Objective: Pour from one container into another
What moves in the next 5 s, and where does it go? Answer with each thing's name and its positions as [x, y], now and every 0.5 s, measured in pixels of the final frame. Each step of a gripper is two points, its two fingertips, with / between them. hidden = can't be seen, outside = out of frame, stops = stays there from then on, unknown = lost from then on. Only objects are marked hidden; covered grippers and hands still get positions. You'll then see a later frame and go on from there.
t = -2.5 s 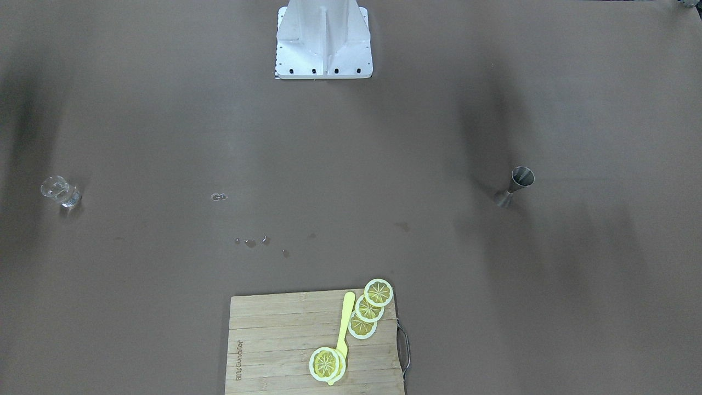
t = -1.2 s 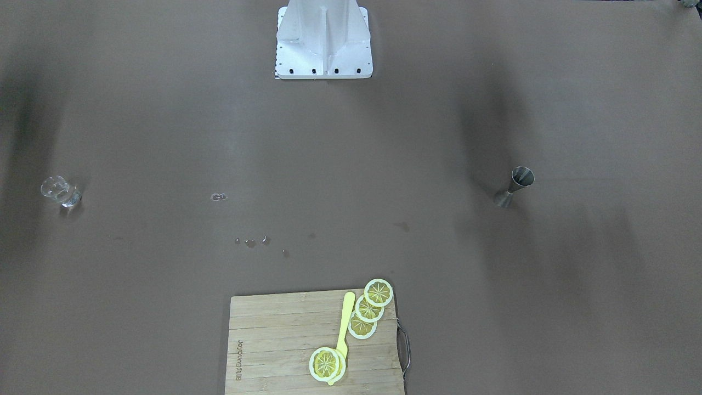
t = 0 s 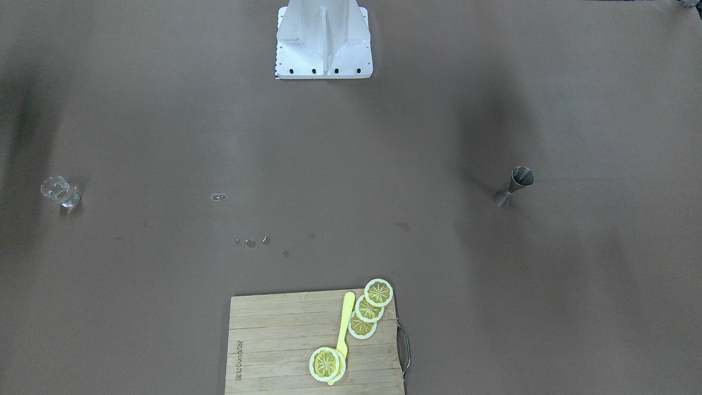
robot's left gripper: outside outside outside outside outside/[675, 153] [657, 176]/[604, 169] [592, 185]/[541, 178] [560, 180]/[514, 177] [560, 187]/[518, 184] [554, 192]/[513, 189] [549, 192]/[510, 190]
robot's right gripper: outside outside outside outside outside outside outside [17, 159]/outside [34, 163]/[10, 199] [40, 163]/[21, 200] [29, 161]/[6, 198]

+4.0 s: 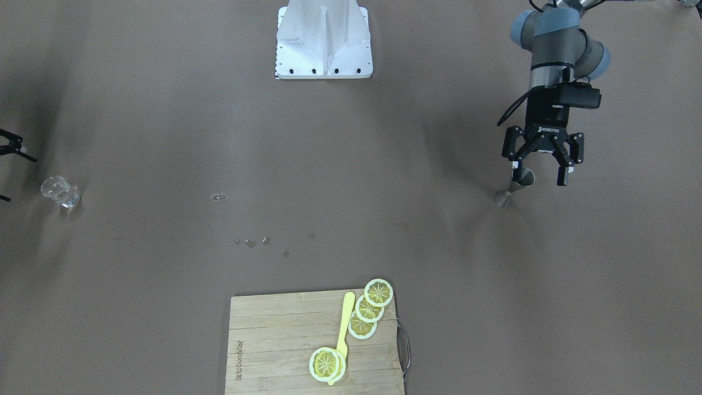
steel double-cone jigger: [514, 187] [514, 187] [514, 187] [514, 187] [514, 187] [514, 187] [514, 187] [514, 186] [515, 186] [509, 183] [493, 176]
robot's left gripper: [560, 188]/[518, 184] [554, 192]/[513, 189] [549, 192]/[509, 190] [539, 187]/[501, 186] [539, 192]/[502, 193] [534, 197]/[500, 198] [529, 198]/[498, 199] [523, 200]/[504, 201] [517, 201]/[509, 202] [515, 198]/[507, 198] [499, 192]/[491, 191]
robot's right gripper: [35, 163]/[11, 199] [40, 163]/[21, 200] [29, 162]/[5, 198] [28, 163]/[0, 199] [29, 162]/[1, 198] [36, 163]/[8, 198] [41, 158]/[15, 193] [50, 164]/[23, 198] [59, 168]/[33, 202] [67, 170]/[42, 203] [69, 172]/[44, 206]

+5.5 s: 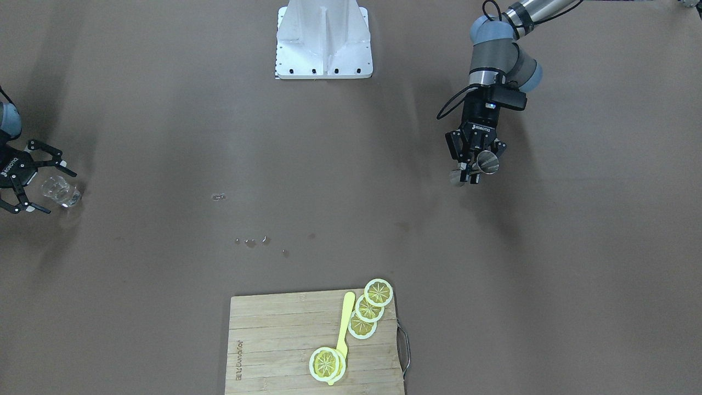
small clear glass cup: [61, 193] [61, 193] [61, 193] [63, 191] [66, 188] [66, 198] [71, 211] [84, 216] [103, 207] [121, 199] [145, 182]
steel double-cone jigger: [476, 169] [426, 171] [376, 174] [335, 169] [296, 162] [273, 165] [259, 169] stops
robot's left gripper: [473, 186]/[464, 184] [417, 183]/[408, 179] [361, 195]/[354, 189] [320, 185]/[317, 178] [292, 176]/[291, 169] [266, 179]/[266, 172] [253, 186]/[253, 178] stops
robot's right gripper: [74, 179]/[49, 213] [75, 179]/[50, 213] [74, 179]/[52, 210] [74, 186]/[62, 204] [79, 183]/[67, 202] [78, 192]/[67, 213] [87, 206]/[76, 228] [96, 222]/[84, 245] [106, 226]/[92, 251] [136, 199]/[123, 223] [161, 178]/[149, 200]

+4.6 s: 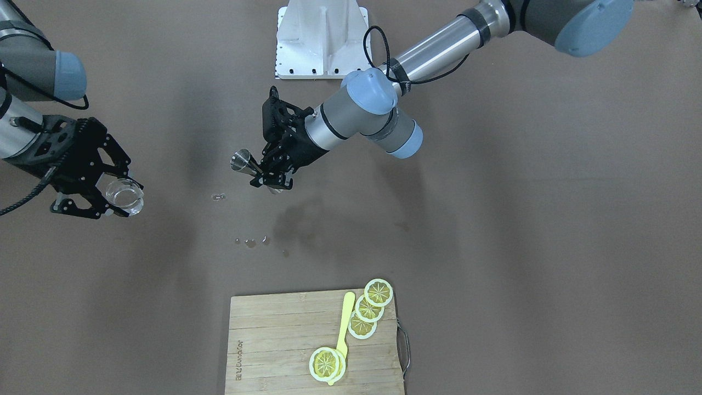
small clear glass cup: [124, 198] [148, 180] [172, 166] [191, 158] [196, 150] [201, 143] [205, 140] [210, 141] [213, 144] [216, 147] [217, 148]
robot's right gripper: [140, 195]/[128, 218] [164, 175]/[151, 198] [185, 166]/[173, 188] [201, 160]/[191, 180] [207, 151]/[196, 171] [211, 143]/[199, 163] [218, 141]/[206, 161] [220, 139]/[208, 159] [221, 142]/[208, 162] stops

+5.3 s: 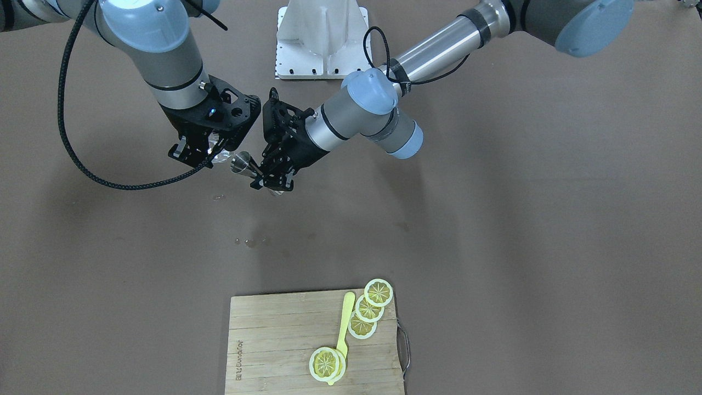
small clear glass cup: [218, 148] [220, 148] [222, 148] [221, 147] [218, 145] [211, 143] [187, 146] [162, 150] [125, 157] [77, 168] [29, 178]
steel double-cone jigger: [256, 172] [255, 172] [255, 172] [252, 171] [250, 170] [250, 169] [267, 173] [283, 177] [318, 180] [369, 182] [421, 185]
robot's left gripper: [253, 188]/[253, 181] [253, 188]/[252, 180] [252, 187]/[252, 180] [248, 185]/[248, 178] [247, 185]/[247, 177] [246, 185]/[246, 177] [253, 189]/[253, 182] [270, 194]/[269, 186] [315, 200]/[312, 192] [369, 210]/[365, 202] [415, 208]/[409, 201]
robot's right gripper: [225, 148]/[211, 168] [227, 150]/[214, 170] [226, 147]/[214, 167] [226, 146]/[213, 167] [222, 144]/[209, 165] [218, 143]/[206, 164] [213, 149]/[200, 171] [187, 150]/[173, 171] [136, 154]/[120, 176] [87, 161]/[71, 182] [41, 176]/[25, 196]

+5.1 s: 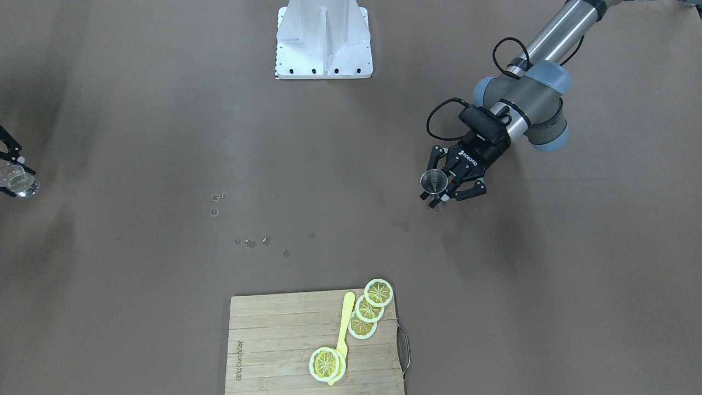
small clear glass cup: [18, 181] [8, 186] [2, 194] [6, 207] [21, 209] [37, 211] [45, 213] stops
steel double-cone jigger: [433, 185] [480, 180] [520, 172] [529, 165] [545, 164] [562, 164] [570, 165] stops
robot's left gripper: [427, 208]/[420, 201] [485, 204]/[476, 199] [517, 191]/[507, 188] [526, 183]/[516, 181] [541, 178]/[532, 177] [560, 181]/[551, 179] [574, 177]/[565, 176] [584, 174]/[566, 172] [588, 173]/[562, 170] [592, 169]/[553, 163] [602, 159]/[561, 154]
robot's right gripper: [33, 177]/[17, 196] [17, 179]/outside [12, 188]/outside [16, 203]/outside [35, 209]/[18, 228] [52, 208]/[37, 227] [56, 207]/[42, 226] [58, 205]/[41, 225] [57, 193]/[29, 227] [51, 182]/[22, 216] [21, 170]/outside

